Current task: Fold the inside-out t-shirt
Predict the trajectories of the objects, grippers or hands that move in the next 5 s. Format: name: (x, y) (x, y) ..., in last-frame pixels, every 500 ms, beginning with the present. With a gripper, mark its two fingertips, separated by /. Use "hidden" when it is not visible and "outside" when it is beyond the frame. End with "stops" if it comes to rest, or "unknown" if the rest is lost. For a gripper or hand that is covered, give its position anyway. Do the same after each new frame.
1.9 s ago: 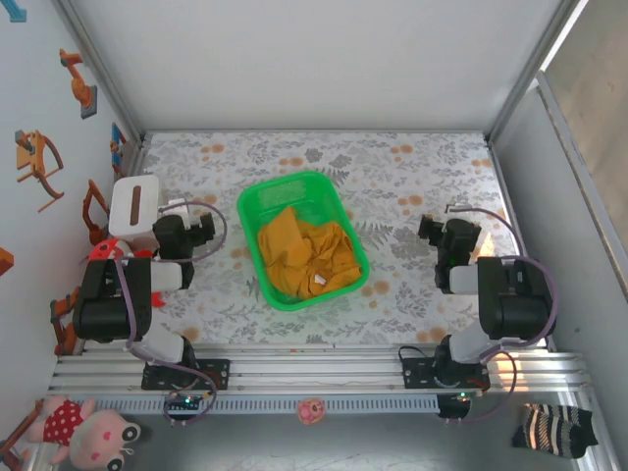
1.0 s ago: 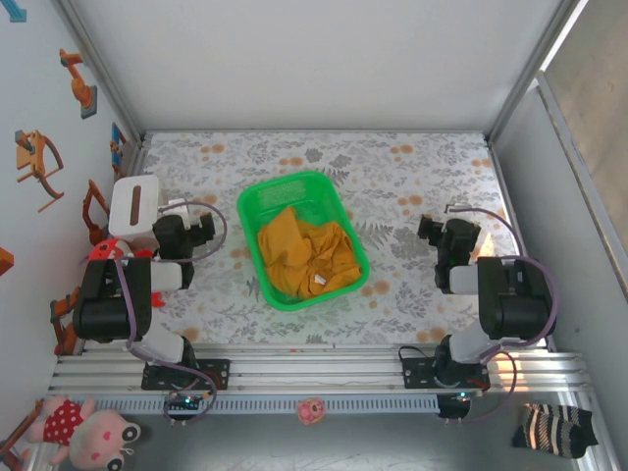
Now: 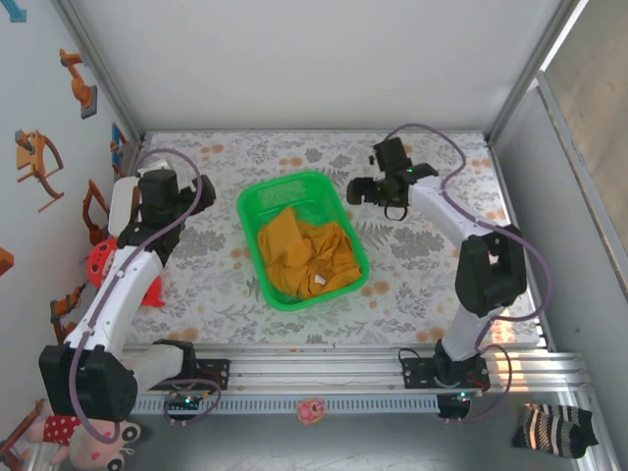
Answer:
green plastic basket: (302, 240) (301, 241) (320, 233) (365, 217) (400, 207) (436, 197) (466, 191) (476, 190) stops
orange t-shirt: (307, 255) (306, 255) (324, 248) (367, 232) (402, 222) (438, 213) (466, 206) (475, 204) (474, 204) (472, 203) (477, 167)
robot's left gripper: (167, 197)/(201, 184) (178, 217)/(211, 203) (184, 223)/(216, 210) (187, 223)/(218, 210) (193, 227)/(225, 215) (207, 233)/(238, 222) (208, 233)/(239, 222) (207, 233)/(239, 222) (206, 235)/(238, 223) (207, 233)/(239, 222) (208, 228)/(240, 217)
robot's right gripper: (354, 196)/(383, 198) (339, 217)/(368, 215) (340, 224)/(369, 222) (431, 194)/(463, 197) (373, 175)/(401, 181) (342, 201)/(368, 208) (381, 191)/(406, 200) (385, 175)/(409, 184) (415, 143)/(444, 159) (448, 195)/(468, 209) (471, 97)/(471, 97)

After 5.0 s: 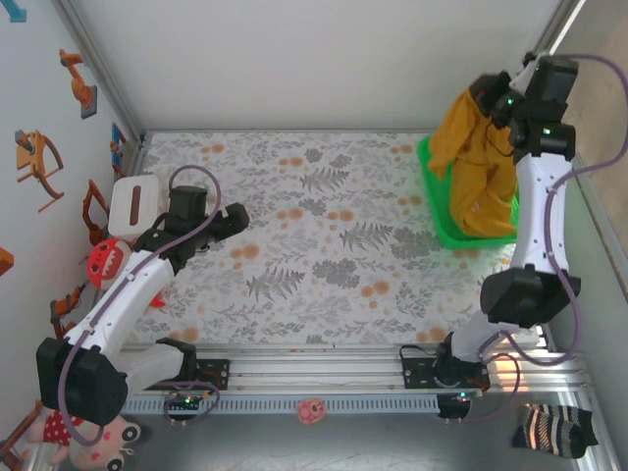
orange t-shirt: (477, 165) (341, 98) (327, 151) (314, 201) (315, 199) (312, 202) (323, 200) (331, 199) (333, 199) (333, 199) (326, 183)
robot's left gripper: (209, 227)/(240, 216) (213, 203)/(244, 192) (202, 209)/(235, 198) (174, 218)/(206, 200) (171, 217)/(201, 197) (176, 216)/(206, 197) (187, 215)/(215, 197) (225, 216)/(252, 202) (242, 185)/(267, 171) (261, 191)/(277, 172) (267, 153)/(267, 153)
robot's right gripper: (470, 86)/(470, 86) (383, 16)/(383, 16) (357, 186)/(367, 196) (271, 216)/(296, 214) (268, 222)/(287, 220) (285, 199)/(285, 199) (375, 165)/(375, 165) (412, 184)/(412, 184) (424, 181)/(424, 181) (421, 182)/(422, 182) (429, 167)/(429, 167)

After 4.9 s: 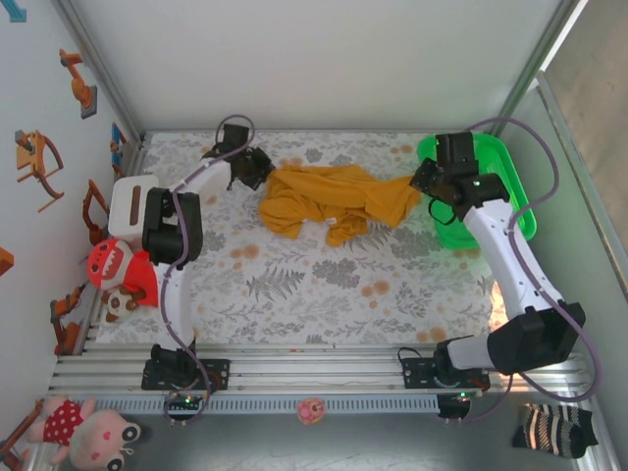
orange t-shirt: (333, 199) (301, 116) (314, 191) (310, 198) (310, 198) (311, 198) (312, 197) (313, 154) (305, 131) (305, 146) (305, 172)
robot's left gripper: (274, 172)/(274, 172) (208, 41)/(208, 41) (249, 213)/(261, 205) (213, 229)/(233, 213) (230, 198)/(248, 187) (251, 194)/(275, 187) (265, 199)/(268, 198) (165, 79)/(165, 79) (137, 68)/(137, 68) (137, 68)/(137, 68) (176, 107)/(176, 107)
robot's right gripper: (426, 178)/(426, 178) (440, 83)/(441, 83) (418, 206)/(419, 206) (422, 221)/(422, 221) (422, 216)/(422, 216) (422, 216)/(422, 216) (422, 216)/(422, 216) (451, 89)/(451, 89) (459, 80)/(459, 80) (461, 63)/(461, 63) (412, 106)/(412, 106)

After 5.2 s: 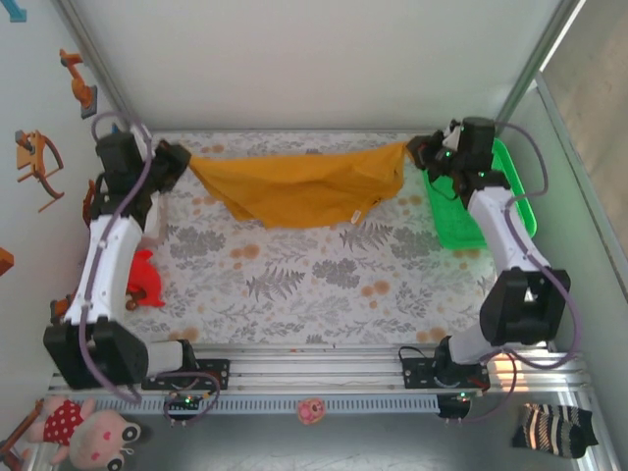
orange t-shirt: (302, 184) (302, 213) (302, 213) (302, 213) (302, 213) (301, 190) (271, 194) (234, 204) (205, 213) stops
robot's left gripper: (188, 152)/(188, 152) (189, 250)/(208, 233) (207, 208)/(224, 199) (220, 207)/(235, 198) (232, 205)/(235, 203) (223, 164)/(223, 164) (132, 53)/(132, 53) (121, 54)/(121, 54) (164, 133)/(164, 133) (159, 133)/(159, 133) (158, 133)/(158, 133)
robot's right gripper: (404, 145)/(404, 145) (407, 232)/(407, 232) (410, 230)/(410, 230) (410, 230)/(410, 230) (410, 228)/(410, 228) (415, 183)/(415, 183) (479, 39)/(479, 39) (538, 16)/(538, 16) (332, 190)/(339, 196) (229, 252)/(241, 254) (222, 253)/(234, 255)

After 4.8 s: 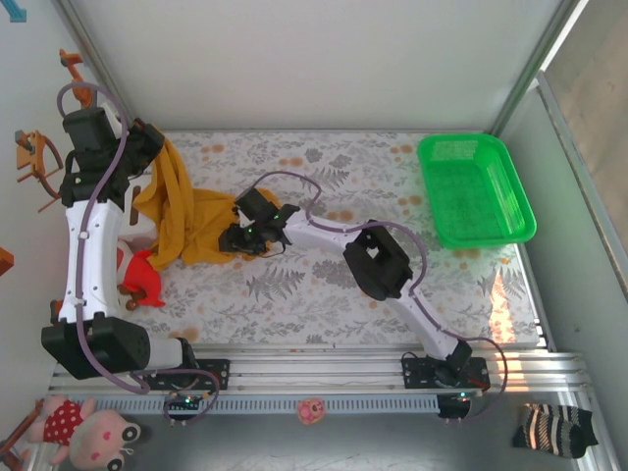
orange t-shirt: (203, 215) (210, 206) (217, 197) (240, 192) (268, 187) (297, 182) (305, 183) (308, 184) (310, 194) (308, 209) (308, 210)
robot's left gripper: (158, 133)/(158, 133) (158, 133)/(158, 133) (155, 132)/(155, 132) (149, 92)/(149, 92) (138, 71)/(138, 71) (171, 95)/(171, 95) (147, 22)/(147, 22) (193, 179)/(193, 179) (211, 261)/(211, 261) (197, 283)/(206, 273) (187, 226)/(212, 207)
robot's right gripper: (221, 250)/(232, 252) (226, 252)/(229, 252) (260, 179)/(260, 179) (401, 58)/(401, 58) (467, 51)/(467, 51) (425, 88)/(425, 88) (439, 1)/(439, 1) (407, 183)/(407, 183) (399, 260)/(399, 260) (413, 270)/(415, 272) (407, 241)/(417, 249)

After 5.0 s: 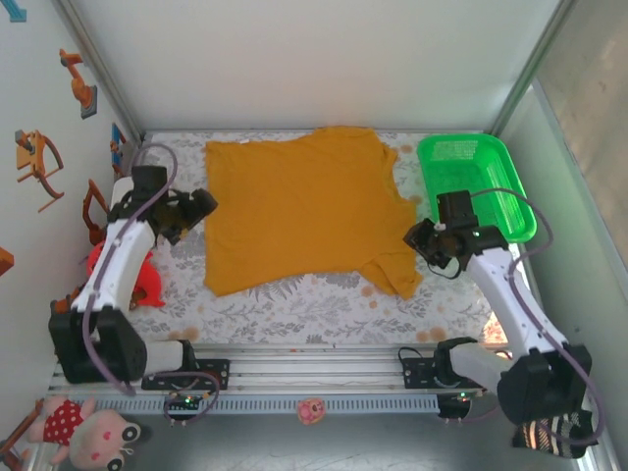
orange t-shirt: (308, 210) (308, 210) (307, 210) (300, 213) (294, 215) (290, 216) (289, 216) (295, 214) (303, 213) (306, 216) (309, 219)
robot's left gripper: (187, 227)/(211, 208) (216, 167)/(234, 154) (225, 188)/(242, 175) (203, 210)/(217, 192) (209, 243)/(223, 223) (221, 219)/(242, 199) (205, 207)/(224, 189) (203, 227)/(218, 207) (224, 263)/(240, 242) (223, 203)/(244, 183) (264, 166)/(281, 153)
robot's right gripper: (408, 241)/(418, 250) (375, 240)/(384, 247) (376, 250)/(384, 256) (365, 228)/(373, 234) (368, 196)/(376, 202) (370, 178)/(379, 183) (316, 223)/(324, 228) (333, 224)/(340, 229) (366, 216)/(373, 220) (363, 207)/(371, 212) (349, 250)/(358, 254)

